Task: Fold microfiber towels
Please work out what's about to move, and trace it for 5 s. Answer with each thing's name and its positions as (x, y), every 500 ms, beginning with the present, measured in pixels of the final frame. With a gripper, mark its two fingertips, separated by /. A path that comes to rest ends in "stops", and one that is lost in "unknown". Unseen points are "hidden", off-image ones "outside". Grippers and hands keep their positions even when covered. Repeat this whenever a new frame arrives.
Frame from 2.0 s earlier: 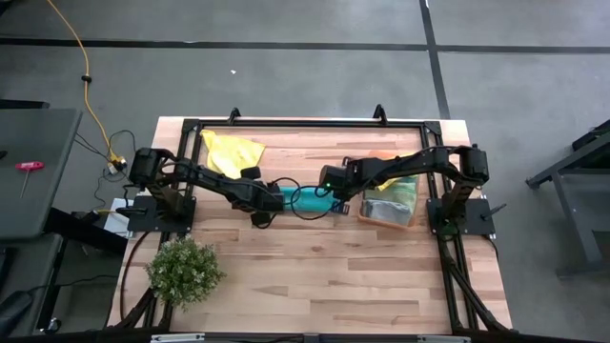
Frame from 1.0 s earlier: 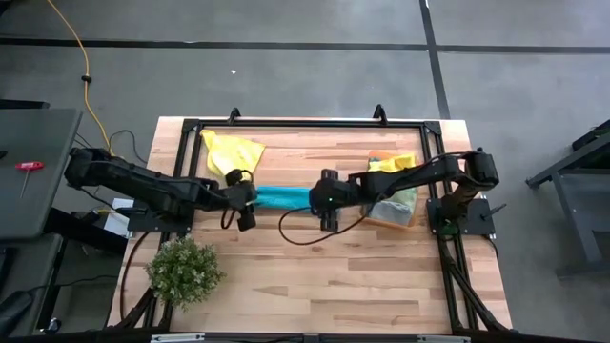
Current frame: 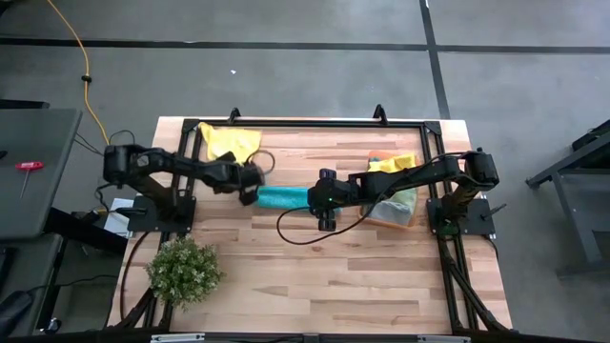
robot's left gripper: (242, 178)/(242, 178) (251, 160)/(251, 160) (270, 194)/(270, 194) (262, 202)/(262, 202) (251, 217)/(251, 217) (252, 219)/(252, 219) (253, 219)/(253, 219) (256, 219)/(256, 219) (263, 216)/(263, 216) (265, 219)/(265, 219) (271, 212)/(271, 212)
robot's right gripper: (309, 209)/(310, 197) (315, 209)/(314, 196) (330, 198)/(335, 187) (330, 198)/(335, 188) (319, 194)/(326, 186) (318, 201)/(325, 195) (314, 204)/(321, 199) (320, 198)/(321, 198) (341, 182)/(341, 182) (338, 181)/(338, 181) (321, 194)/(321, 194)

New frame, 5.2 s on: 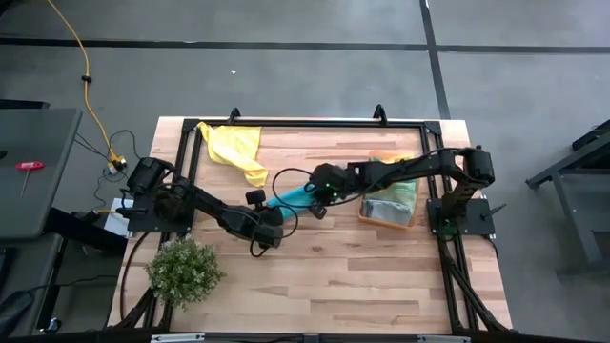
blue microfiber towel: (296, 200) (289, 203) (286, 203) (283, 204) (284, 204) (285, 205) (288, 203) stops
robot's left gripper: (272, 213)/(272, 213) (273, 213)/(273, 213) (274, 213)/(274, 213) (274, 213)/(274, 213) (273, 213)/(273, 213) (264, 210)/(264, 210) (289, 214)/(289, 214) (282, 204)/(282, 204) stops
robot's right gripper: (312, 196)/(312, 196) (295, 205)/(295, 205) (286, 211)/(286, 211) (282, 211)/(282, 211) (279, 210)/(283, 204) (290, 197)/(295, 186) (295, 200)/(298, 191) (304, 201)/(306, 192) (318, 183)/(322, 175) (332, 175)/(337, 167) (325, 178)/(330, 174)

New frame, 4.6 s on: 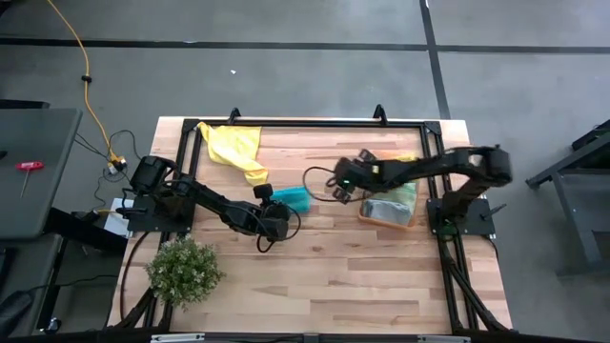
blue microfiber towel: (290, 201) (290, 201) (290, 201) (291, 201) (291, 200) (323, 181) (361, 164) (381, 162) (394, 165) (399, 168) (404, 170)
robot's left gripper: (281, 205)/(281, 205) (282, 205)/(282, 205) (283, 206)/(283, 206) (284, 206)/(284, 206) (281, 205)/(281, 205) (275, 194)/(275, 194) stops
robot's right gripper: (339, 177)/(344, 169) (321, 182)/(326, 179) (305, 199)/(311, 197) (298, 206)/(304, 203) (301, 203)/(303, 201) (332, 184)/(332, 184) (373, 158)/(373, 158) (399, 162)/(399, 162) (412, 173)/(412, 173) (421, 177)/(421, 176) (420, 181)/(424, 180)

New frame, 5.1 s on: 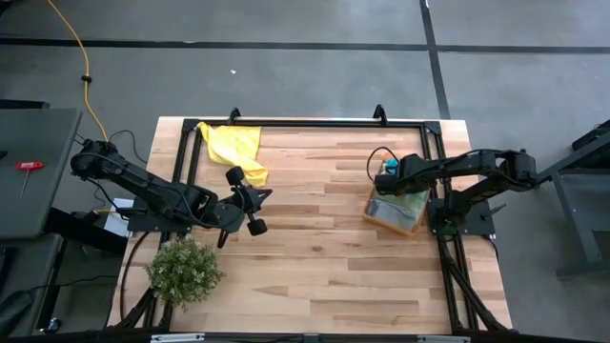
yellow microfiber towel: (234, 152) (234, 152) (234, 152) (234, 152) (234, 152) (234, 152) (234, 152) (234, 152) (234, 152) (234, 152) (245, 163)
robot's left gripper: (272, 191)/(272, 191) (272, 191)/(272, 191) (273, 192)/(273, 192) (272, 190)/(272, 190) (274, 196)/(274, 196) (274, 196)/(274, 196) (271, 188)/(272, 191) (261, 181)/(265, 188) (259, 182)/(264, 189) (262, 187)/(263, 187) (280, 190)/(280, 190)
robot's right gripper: (421, 180)/(427, 178) (412, 164)/(421, 163) (415, 172)/(420, 173) (413, 169)/(417, 169) (368, 166)/(372, 165) (329, 207)/(330, 203) stops

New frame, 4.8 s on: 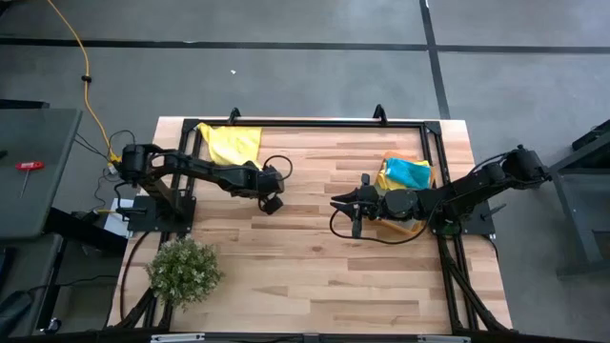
yellow microfiber towel: (234, 152) (260, 180) (286, 208) (290, 218) (289, 223) (288, 223) (288, 223) (292, 214) (301, 191) (304, 164) (268, 134)
robot's left gripper: (266, 188)/(266, 188) (298, 195)/(298, 195) (292, 223)/(292, 223) (266, 210)/(266, 210) (266, 211)/(266, 211) (266, 211)/(266, 211) (266, 211)/(266, 211) (266, 195)/(266, 195) (255, 169)/(255, 169) (254, 145)/(254, 145) (247, 99)/(247, 99)
robot's right gripper: (330, 203)/(331, 199) (330, 201)/(331, 197) (331, 199)/(332, 195) (330, 211)/(331, 208) (320, 249)/(319, 241) (320, 253)/(318, 242) (320, 252)/(319, 245) (326, 235)/(326, 235) (342, 188)/(342, 188) (351, 147)/(351, 147) (363, 105)/(363, 105)

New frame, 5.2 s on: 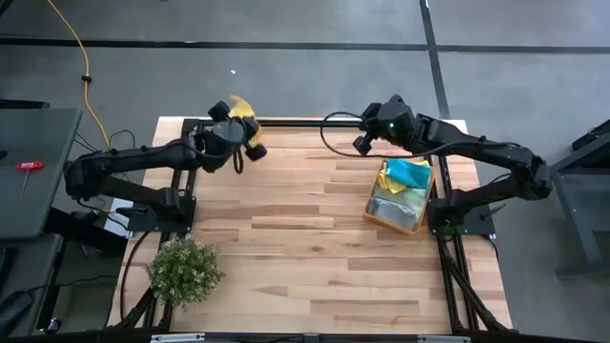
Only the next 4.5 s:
yellow microfiber towel: (245, 122) (285, 161) (299, 170) (303, 171) (303, 170) (304, 170) (304, 170) (301, 167) (296, 165) (296, 144)
robot's left gripper: (253, 114)/(253, 114) (277, 127)/(277, 127) (287, 130)/(287, 130) (287, 133)/(287, 133) (288, 135)/(288, 135) (288, 135)/(288, 135) (288, 134)/(288, 134) (287, 135)/(287, 135) (266, 128)/(266, 128) (256, 112)/(256, 112)
robot's right gripper: (360, 116)/(360, 116) (344, 149)/(344, 149) (325, 194)/(328, 183) (301, 193)/(307, 183) (301, 177)/(309, 170) (297, 189)/(302, 183) (298, 184)/(304, 178) (307, 177)/(312, 174) (322, 172)/(322, 172) (341, 133)/(341, 133)

